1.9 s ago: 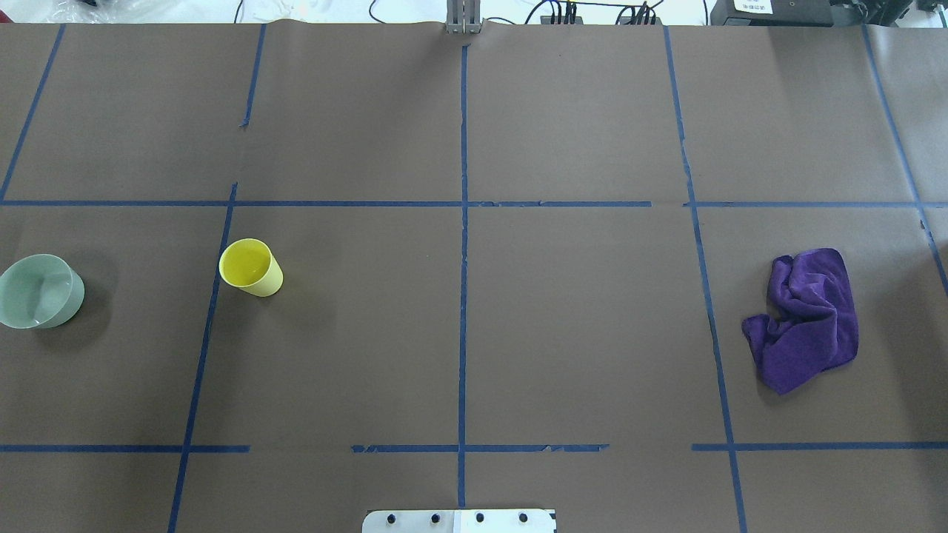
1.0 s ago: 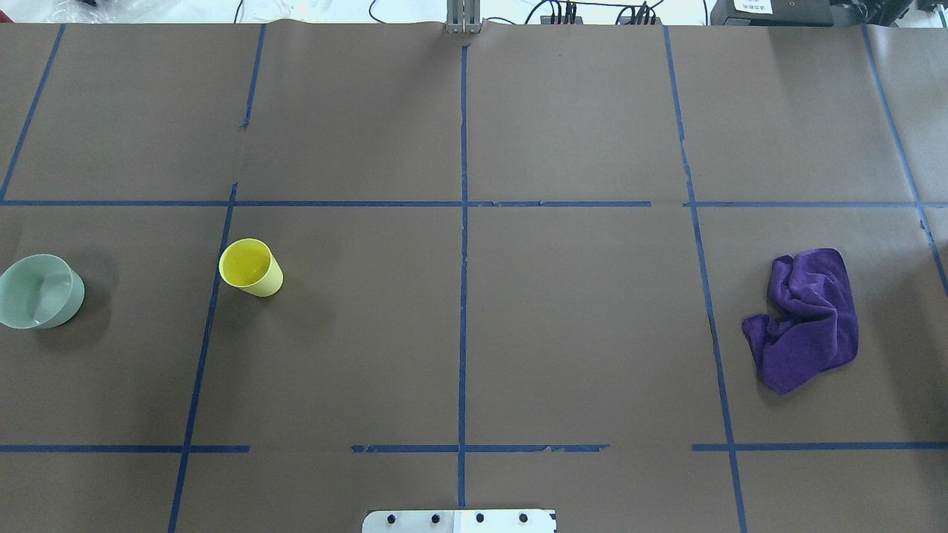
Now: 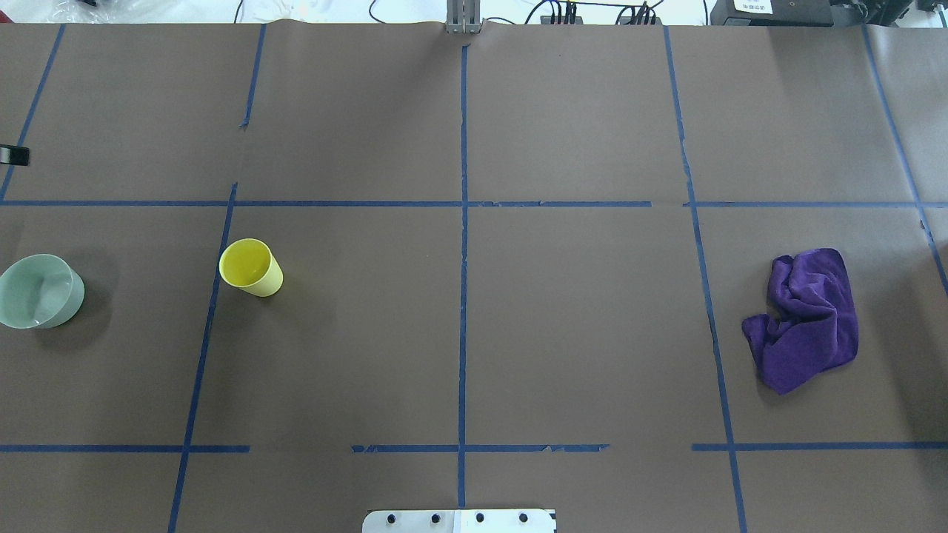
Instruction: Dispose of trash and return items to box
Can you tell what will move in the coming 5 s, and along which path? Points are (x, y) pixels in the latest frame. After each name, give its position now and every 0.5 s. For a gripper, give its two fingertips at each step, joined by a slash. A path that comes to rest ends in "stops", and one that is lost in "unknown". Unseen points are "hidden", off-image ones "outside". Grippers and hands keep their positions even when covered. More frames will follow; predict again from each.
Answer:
yellow cup: (250, 266) (250, 266) (250, 266) (250, 266) (255, 260) (223, 246) (118, 214) hidden hidden hidden hidden
left gripper: (28, 152)/(28, 161) (151, 212)/(152, 221) (203, 260)/(208, 268) (228, 258)/(231, 267) (232, 258)/(229, 266) (198, 247)/(191, 253) (91, 210)/(79, 214) outside outside outside outside

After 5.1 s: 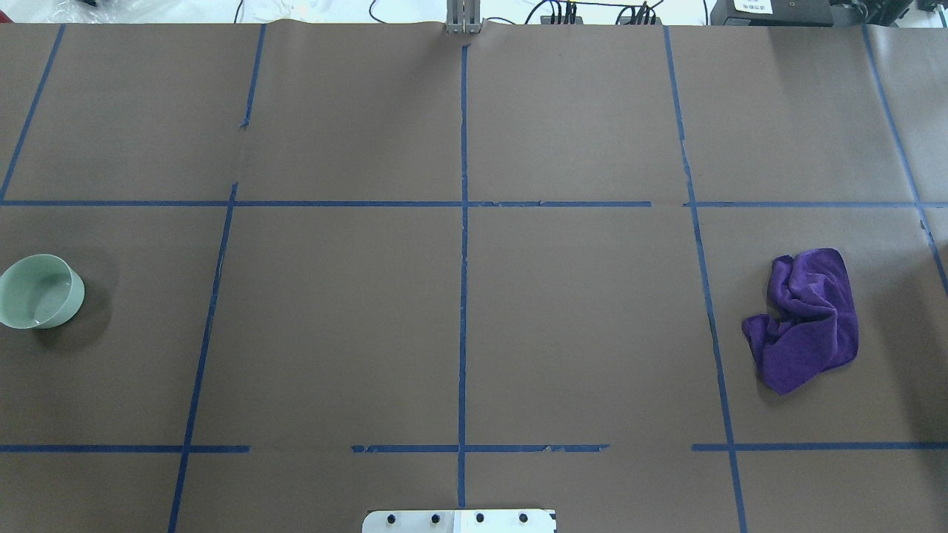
right gripper: outside outside outside (926, 210)/(929, 222) (834, 260)/(842, 273) (805, 302)/(819, 318) (818, 320)/(828, 334) (831, 314)/(837, 326) outside outside outside

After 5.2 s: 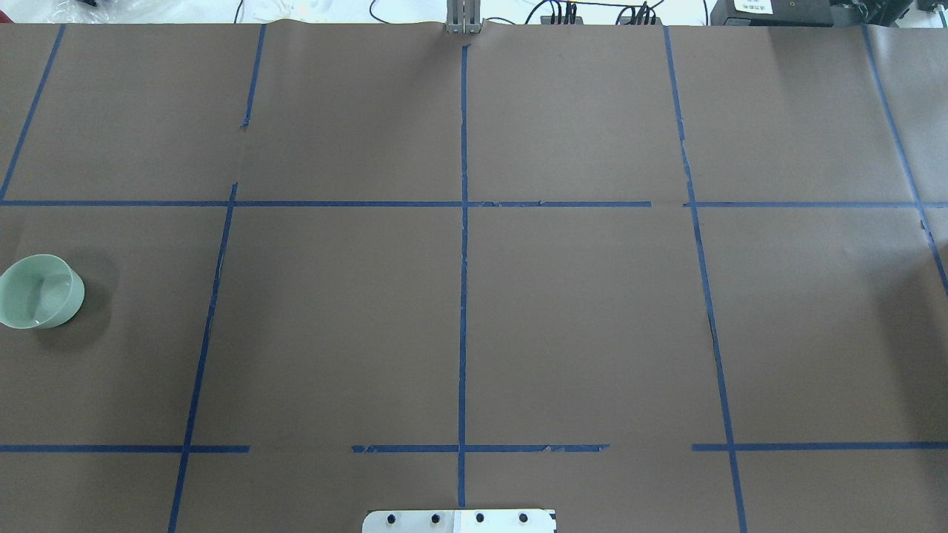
pale green bowl: (40, 292) (40, 292) (40, 292) (40, 292) (40, 292) (55, 282) (32, 275) hidden hidden hidden hidden
left gripper: outside outside (20, 241)/(8, 244) (15, 263)/(3, 264) (23, 274)/(4, 277) (26, 274)/(13, 277) outside outside outside outside outside

